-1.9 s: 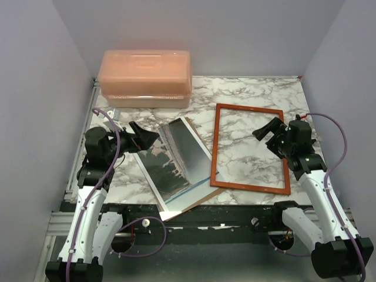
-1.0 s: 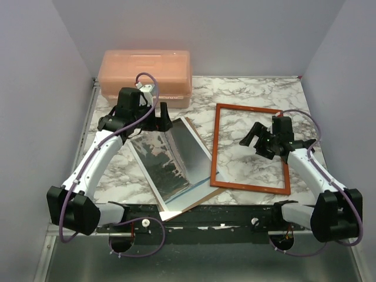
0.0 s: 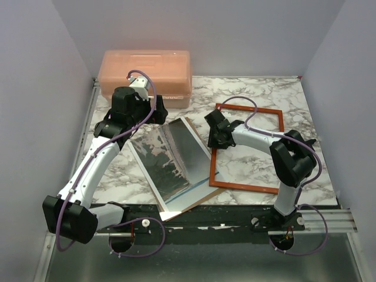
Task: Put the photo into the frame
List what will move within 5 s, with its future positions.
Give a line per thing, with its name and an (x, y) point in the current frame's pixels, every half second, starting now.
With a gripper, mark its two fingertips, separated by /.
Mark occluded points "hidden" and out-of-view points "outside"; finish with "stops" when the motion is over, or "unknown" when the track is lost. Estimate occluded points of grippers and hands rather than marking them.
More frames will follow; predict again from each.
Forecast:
wooden picture frame: (250, 147) (243, 148) (239, 149) (236, 152) (233, 148) (231, 136) (230, 132) (229, 129) (223, 124) (209, 114) (192, 118)
robot's left gripper: (146, 109)/(167, 112) (146, 109)/(167, 113) (147, 109)/(167, 112) (146, 109)/(167, 112) (147, 105)/(167, 110) (171, 131)/(184, 135) (196, 143)/(201, 148) (202, 147)/(206, 151) (208, 151)/(208, 153) (207, 146)/(208, 147) (189, 135)/(192, 137)
robot's right gripper: (211, 146)/(216, 147) (211, 147)/(214, 147) (204, 158)/(208, 158) (201, 162)/(207, 161) (201, 159)/(204, 159) (199, 139)/(203, 139) (201, 134)/(205, 134) (202, 128)/(206, 128) (200, 126)/(203, 127) (195, 119)/(213, 122) (200, 114)/(218, 118)

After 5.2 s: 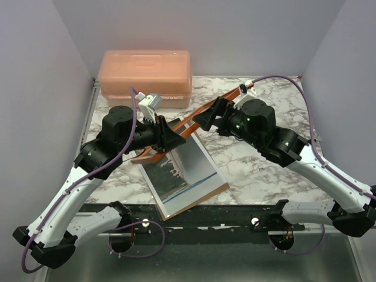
wooden picture frame: (183, 127) (179, 131) (183, 132) (187, 132) (197, 123) (199, 121) (200, 121) (200, 121) (203, 125) (206, 130) (206, 132)
robot's left gripper: (182, 138)/(185, 139) (177, 147)/(181, 147) (184, 148)/(187, 149) (183, 150)/(198, 152) (176, 144)/(193, 145) (156, 162)/(172, 160) (146, 151)/(164, 149) (157, 149)/(164, 148) (163, 158)/(169, 157) (166, 165)/(171, 164) (166, 167)/(171, 165)
robot's right gripper: (195, 117)/(212, 121) (196, 129)/(209, 138) (187, 129)/(195, 138) (194, 138)/(197, 141) (208, 136)/(213, 138) (213, 141)/(218, 142) (216, 142)/(221, 143) (218, 143)/(223, 144) (218, 135)/(226, 138) (220, 132)/(230, 137) (226, 134)/(236, 140)

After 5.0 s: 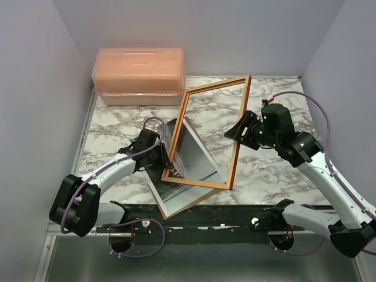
wooden picture frame: (206, 132) (204, 132) (219, 125) (217, 118) (224, 114) (228, 115) (229, 115) (235, 118) (241, 126) (244, 135) (244, 134)
robot's left gripper: (166, 167)/(171, 165) (165, 167)/(170, 166) (166, 160)/(182, 158) (168, 156)/(184, 156) (174, 162)/(190, 162) (187, 156)/(200, 156) (200, 153)/(204, 153) (202, 153)/(204, 152) (203, 153)/(205, 152) (206, 152)/(207, 152) (193, 146)/(206, 144)
robot's right gripper: (226, 134)/(236, 140) (229, 135)/(232, 137) (242, 128)/(246, 129) (236, 114)/(240, 115) (246, 102)/(250, 103) (251, 103)/(255, 104) (252, 104)/(256, 105) (249, 107)/(266, 113) (260, 110)/(281, 117) (264, 112)/(285, 120) (233, 132)/(252, 138)

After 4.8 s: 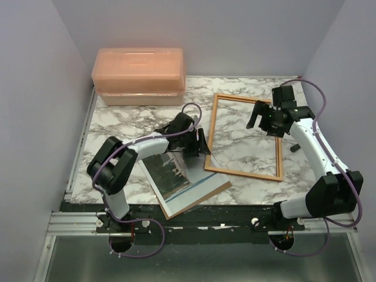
wooden picture frame: (244, 135) (243, 133) (241, 131) (243, 130) (247, 128) (257, 129) (256, 130) (256, 130) (255, 130) (250, 130) (249, 130)
robot's left gripper: (199, 154)/(209, 152) (178, 144)/(192, 142) (162, 155)/(178, 153) (168, 169)/(182, 168) (170, 168)/(182, 167) (163, 168)/(176, 167) (154, 167)/(169, 162) (155, 168)/(165, 161) (161, 162)/(168, 154) (162, 157)/(169, 150) (166, 161)/(172, 159)
robot's right gripper: (247, 126)/(267, 133) (209, 147)/(225, 149) (205, 152)/(208, 152) (210, 151)/(211, 151) (217, 150)/(219, 150) (227, 153)/(229, 153) (221, 154)/(231, 154) (216, 150)/(232, 151) (214, 147)/(228, 149) (207, 146)/(219, 148) (212, 150)/(226, 151)

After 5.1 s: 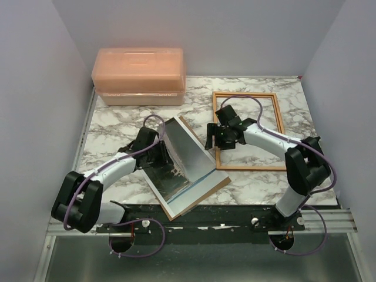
wooden picture frame: (249, 130) (250, 130) (254, 129) (258, 129) stops
clear plastic sheet: (180, 166) (180, 166) (181, 166) (183, 166) (184, 169) (185, 172) (184, 173) (181, 173) (180, 175) (183, 175) (185, 176)
robot's left gripper: (168, 164)/(172, 162) (170, 168)/(174, 167) (169, 168)/(173, 167) (162, 167)/(174, 165) (147, 172)/(162, 166) (149, 172)/(163, 166) (148, 169)/(162, 164) (148, 168)/(163, 163) (165, 160)/(180, 158) (171, 161)/(187, 160) (144, 182)/(162, 178)
robot's right gripper: (206, 148)/(220, 148) (198, 153)/(214, 153) (207, 152)/(225, 153) (207, 153)/(225, 153) (203, 153)/(219, 155) (202, 154)/(218, 156) (209, 157)/(226, 158) (204, 162)/(219, 163) (207, 170)/(221, 172) (212, 173)/(226, 175) (212, 172)/(227, 175)

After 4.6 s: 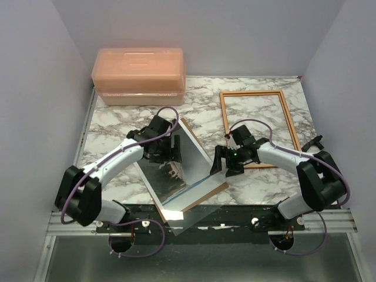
clear plastic sheet: (184, 176) (185, 176) (185, 176) (185, 175) (186, 175) (187, 176) (188, 175) (203, 155) (242, 129) (274, 117) (284, 115)
robot's left gripper: (164, 162)/(181, 161) (148, 180)/(165, 176) (152, 180)/(168, 176) (152, 180)/(168, 176) (152, 180)/(169, 177) (153, 180)/(170, 177) (153, 180)/(170, 177) (160, 160)/(176, 158) (177, 152)/(193, 151) (215, 144)/(231, 144) (226, 147)/(239, 148)
robot's right gripper: (212, 172)/(226, 175) (212, 173)/(227, 175) (212, 168)/(226, 170) (208, 162)/(222, 164) (208, 160)/(216, 162) (204, 161)/(209, 163) (204, 164)/(205, 164) (210, 146)/(210, 146) (247, 112)/(247, 112) (287, 105)/(287, 105) (299, 107)/(299, 107)

